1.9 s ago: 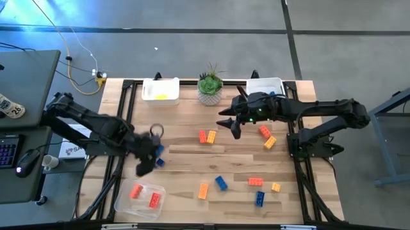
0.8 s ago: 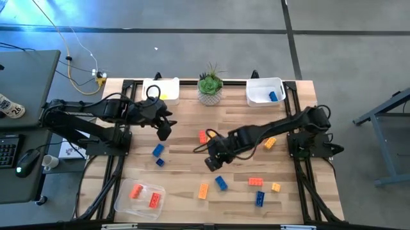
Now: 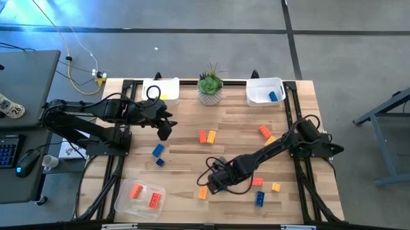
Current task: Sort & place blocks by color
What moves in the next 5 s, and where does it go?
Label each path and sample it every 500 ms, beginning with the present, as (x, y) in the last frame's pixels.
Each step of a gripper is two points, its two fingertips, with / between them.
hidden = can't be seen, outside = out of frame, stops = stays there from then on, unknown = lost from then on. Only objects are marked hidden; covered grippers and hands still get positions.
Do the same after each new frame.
robot's left gripper: (173, 116)/(177, 123) (172, 116)/(177, 123) (171, 119)/(176, 125) (171, 119)/(176, 125) (171, 118)/(175, 125) (171, 114)/(175, 122) (170, 112)/(174, 120) (168, 105)/(174, 112) (167, 102)/(173, 108) stops
robot's right gripper: (217, 185)/(224, 180) (218, 188)/(225, 183) (220, 185)/(227, 181) (222, 183)/(225, 180) (213, 166)/(217, 164) (214, 131)/(218, 128) (229, 111)/(232, 108) (253, 101)/(257, 97) (260, 93)/(266, 92) (260, 95)/(267, 94) (252, 99)/(260, 97)

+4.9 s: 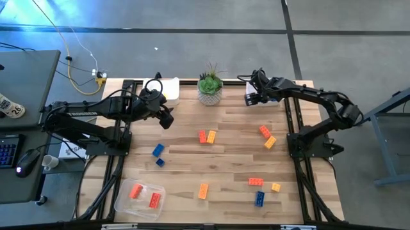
robot's left gripper: (167, 102)/(173, 108) (167, 102)/(173, 108) (167, 102)/(173, 109) (168, 104)/(173, 111) (169, 108)/(174, 113) (167, 116)/(173, 120) stops
robot's right gripper: (253, 100)/(261, 98) (238, 94)/(244, 92) (222, 103)/(227, 98) (216, 103)/(219, 96) (216, 110)/(217, 99) (215, 131)/(210, 122) (215, 140)/(208, 134) (214, 141)/(207, 136) (215, 139)/(209, 133) (214, 138)/(212, 135) (217, 135)/(216, 131)

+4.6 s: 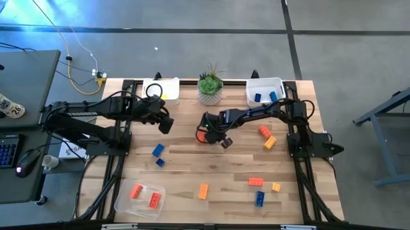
yellow block: hidden hidden hidden (196, 102) (198, 93) (200, 88) hidden hidden hidden hidden hidden
robot's left gripper: (167, 115)/(173, 120) (167, 112)/(172, 117) (163, 101)/(169, 106) (174, 100)/(179, 103) (187, 95)/(191, 97) (195, 89)/(199, 90) (198, 88)/(202, 88) (199, 88)/(201, 89) (183, 83)/(185, 84) (160, 88)/(162, 89) (159, 90)/(163, 93)
robot's right gripper: (215, 138)/(212, 135) (217, 134)/(217, 130) (206, 126)/(207, 122) (199, 106)/(201, 101) (203, 95)/(204, 91) (200, 93)/(201, 88) (200, 91)/(201, 87) (199, 93)/(201, 86) (200, 95)/(203, 85) (199, 96)/(202, 86) (201, 111)/(205, 102)

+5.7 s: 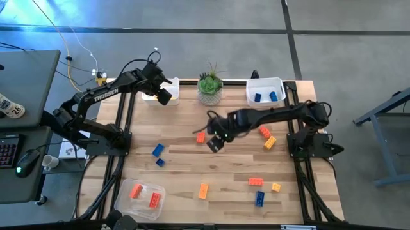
robot's right gripper: (216, 144)/(223, 139) (235, 154)/(245, 152) (246, 164)/(257, 164) (261, 173)/(272, 173) (271, 176)/(283, 177) (255, 192)/(266, 192) (256, 196)/(267, 197) (255, 198)/(265, 199) (254, 201)/(259, 201) (242, 185)/(247, 185) (245, 148)/(250, 146)

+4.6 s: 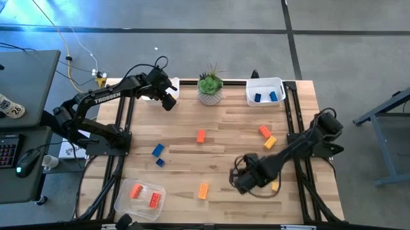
robot's right gripper: (243, 175)/(247, 175) (247, 136)/(251, 135) (249, 103)/(253, 101) (256, 86)/(260, 84) (256, 91)/(260, 89) (256, 90)/(263, 87) (253, 93)/(259, 90) (248, 97)/(254, 94) (256, 112)/(263, 108) (255, 122)/(262, 118) (256, 130)/(264, 124)

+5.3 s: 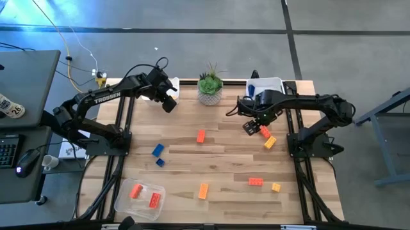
red block: (265, 132) (265, 132) (265, 133) (258, 129) (242, 116) (225, 100) (217, 102) (208, 103) stops
robot's left gripper: (168, 98)/(173, 102) (169, 97)/(174, 102) (170, 96)/(174, 101) (170, 98)/(175, 101) (177, 106)/(183, 107) (192, 106)/(197, 106) (197, 102)/(202, 102) (197, 102)/(202, 102) (199, 106)/(204, 106) (205, 104)/(208, 105) (205, 107)/(206, 107)
robot's right gripper: (257, 129)/(266, 123) (264, 136)/(272, 130) (264, 139)/(271, 134) (263, 138)/(266, 136) (237, 121)/(240, 119) (224, 105)/(227, 101) (218, 105)/(220, 101) (209, 109)/(211, 106) (207, 111)/(209, 108) stops

